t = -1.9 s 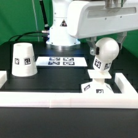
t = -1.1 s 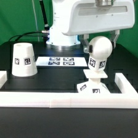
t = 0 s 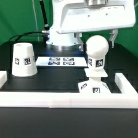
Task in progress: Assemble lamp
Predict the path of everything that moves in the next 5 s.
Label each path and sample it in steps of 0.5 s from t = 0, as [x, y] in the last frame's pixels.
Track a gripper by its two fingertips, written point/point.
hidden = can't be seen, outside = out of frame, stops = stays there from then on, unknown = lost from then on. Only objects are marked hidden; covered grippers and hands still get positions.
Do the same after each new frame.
white lamp bulb: [97, 53] [101, 53] [107, 53] [108, 54] [109, 54] [111, 54] stops
white lamp base: [95, 85] [101, 85] [108, 85] [109, 87] stops
gripper: [86, 50]/[107, 48] [87, 50]/[110, 48] [95, 50]/[117, 49] [100, 50]/[119, 50] [101, 51]/[119, 51] [98, 53]/[124, 52] [97, 54]/[125, 52] [98, 54]/[125, 51] [99, 55]/[121, 50] [100, 55]/[120, 51] [100, 57]/[121, 53]

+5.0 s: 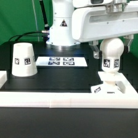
gripper: [100, 57]/[121, 53] [103, 57]/[124, 54] [102, 57]/[125, 55] [103, 56]/[124, 56] [107, 55]/[121, 57] [110, 55]/[118, 58] [111, 54]/[119, 58] [106, 55]/[124, 57] [102, 56]/[127, 56] [99, 57]/[127, 54] [101, 56]/[126, 53]

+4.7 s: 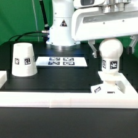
gripper: [100, 57]/[127, 54] [102, 57]/[124, 53] [105, 57]/[119, 52] [107, 57]/[116, 53] [106, 57]/[117, 53] [101, 56]/[122, 54] [97, 55]/[121, 55] [101, 54]/[121, 57] [104, 54]/[121, 58] [101, 55]/[127, 57] [99, 56]/[127, 56]

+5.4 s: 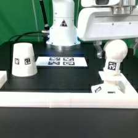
white lamp bulb: [114, 57] [113, 57] [113, 58] [113, 58] [112, 58] [113, 57] [111, 57] [110, 57] [110, 58] [111, 58] [112, 58]
gripper: [104, 57]/[128, 55] [106, 58]/[122, 54] [107, 59]/[116, 54] [111, 58]/[115, 54] [110, 58]/[114, 54] [105, 57]/[121, 54] [100, 56]/[122, 56] [98, 55]/[121, 57] [100, 54]/[120, 58] [101, 54]/[121, 58] [98, 55]/[125, 57]

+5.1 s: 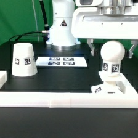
gripper: [98, 56]/[126, 57] [99, 57]/[125, 56] [104, 58]/[123, 54] [108, 59]/[117, 54] [113, 60]/[114, 55] [112, 59]/[114, 55] [107, 59]/[118, 56] [103, 57]/[123, 57] [100, 56]/[123, 58] [101, 55]/[123, 59] [102, 55]/[121, 59]

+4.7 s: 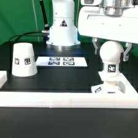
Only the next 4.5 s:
gripper: [101, 55]/[122, 59] [101, 55]/[123, 60] [100, 56]/[127, 59] [100, 57]/[127, 58] [102, 58]/[124, 56] [109, 60]/[122, 56] [113, 60]/[117, 55] [112, 60]/[114, 56] [109, 60]/[116, 56] [105, 58]/[121, 57]

